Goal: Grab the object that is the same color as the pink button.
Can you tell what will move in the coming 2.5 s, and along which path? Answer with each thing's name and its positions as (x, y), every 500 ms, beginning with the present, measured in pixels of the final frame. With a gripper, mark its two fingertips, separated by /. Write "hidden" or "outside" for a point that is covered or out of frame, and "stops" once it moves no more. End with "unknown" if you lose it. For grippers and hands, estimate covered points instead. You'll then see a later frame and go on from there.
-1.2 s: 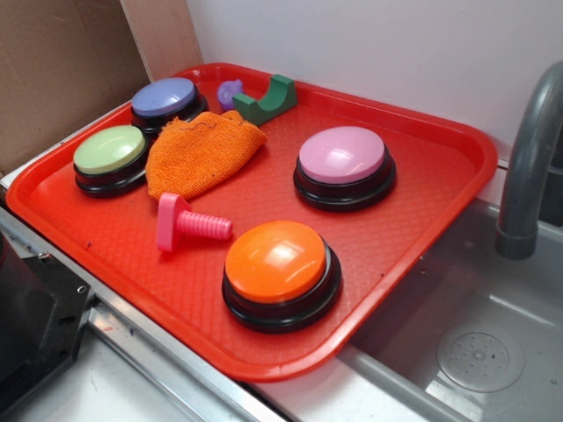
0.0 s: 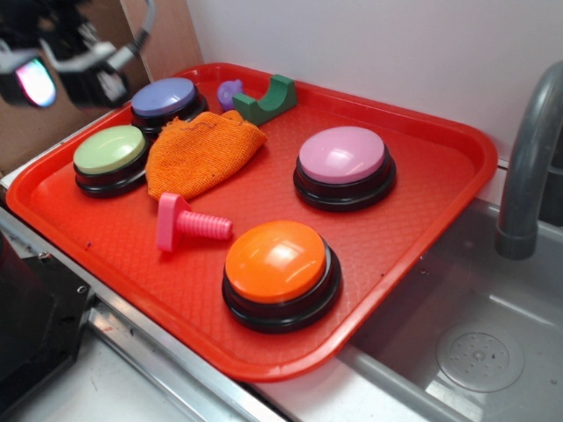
pink toy bolt: (188, 223) (188, 223) (188, 223) (186, 216) (182, 193) (177, 156)
robot's right gripper: (55, 114)/(114, 115) (118, 185)/(174, 186) (153, 227)/(208, 233) (161, 233)/(205, 240) (164, 227)/(191, 231) (165, 154)/(190, 157)

